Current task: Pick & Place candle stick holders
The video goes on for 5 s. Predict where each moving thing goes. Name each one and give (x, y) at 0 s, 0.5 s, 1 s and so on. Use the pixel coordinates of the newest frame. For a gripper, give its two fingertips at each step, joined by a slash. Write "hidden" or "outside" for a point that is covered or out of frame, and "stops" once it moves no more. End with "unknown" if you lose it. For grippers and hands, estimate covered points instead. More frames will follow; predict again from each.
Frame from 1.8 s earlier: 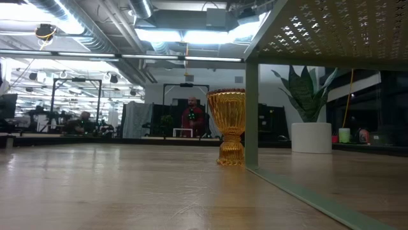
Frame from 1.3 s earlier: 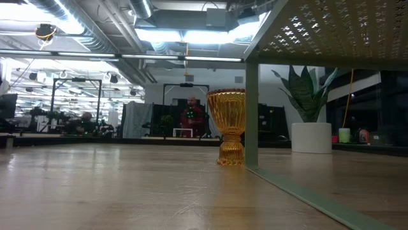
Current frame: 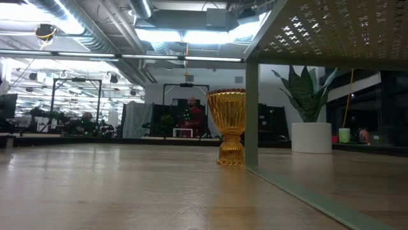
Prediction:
amber glass candle holder: (231, 127) (231, 127) (231, 127) (231, 127) (231, 127) (231, 127) (230, 127) (220, 116) (208, 100) hidden hidden
robot's left gripper: outside outside outside outside outside (199, 44)/(177, 42) (219, 88)/(197, 93) (215, 102)/(211, 104) (172, 39)/(170, 38) outside outside

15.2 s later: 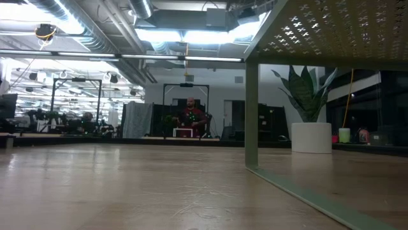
robot's left gripper: outside outside outside outside outside outside (114, 17)/(105, 3) (101, 32)/(90, 19) (96, 46)/(85, 35) stops

